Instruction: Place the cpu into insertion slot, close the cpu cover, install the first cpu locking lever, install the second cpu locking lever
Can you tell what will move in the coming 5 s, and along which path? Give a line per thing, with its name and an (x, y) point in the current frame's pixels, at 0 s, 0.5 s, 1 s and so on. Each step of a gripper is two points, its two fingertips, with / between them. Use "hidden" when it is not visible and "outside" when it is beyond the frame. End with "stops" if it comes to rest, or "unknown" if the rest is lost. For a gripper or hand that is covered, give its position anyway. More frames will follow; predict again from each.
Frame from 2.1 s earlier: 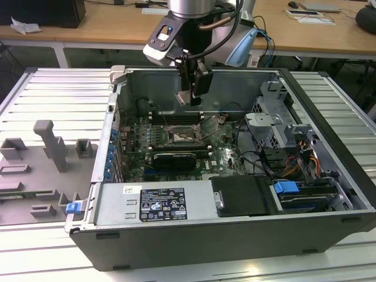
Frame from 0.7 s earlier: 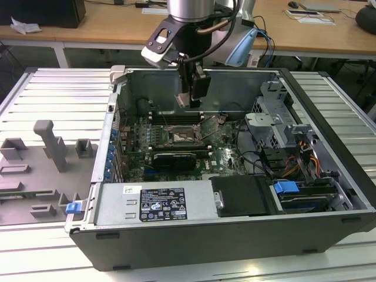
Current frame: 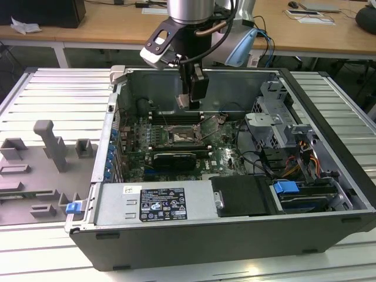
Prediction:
silver square CPU chip: (186, 101) (186, 102) (186, 103) (185, 103) (185, 104) (185, 105) (185, 106) (184, 107) (184, 108) stops
gripper: (194, 110)/(188, 97) (193, 111)/(188, 98) (193, 112)/(188, 99) (193, 112)/(188, 100) (193, 113)/(188, 101) (193, 114)/(188, 101) (193, 115)/(187, 102) (193, 116)/(187, 103) (193, 117)/(187, 104) stops

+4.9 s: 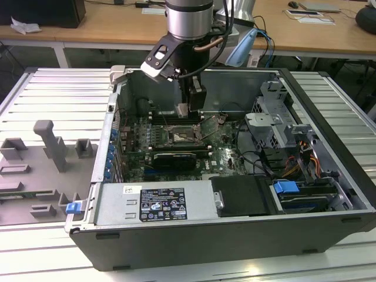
silver square CPU chip: (184, 110) (184, 111) (184, 112) (183, 114) (183, 116) (183, 117) (182, 118) (182, 119) stops
gripper: (192, 119)/(187, 106) (192, 120)/(187, 107) (192, 120)/(187, 107) (192, 121)/(187, 108) (192, 121)/(187, 109) (191, 125)/(186, 113) (191, 127)/(186, 114) (190, 128)/(186, 116) stops

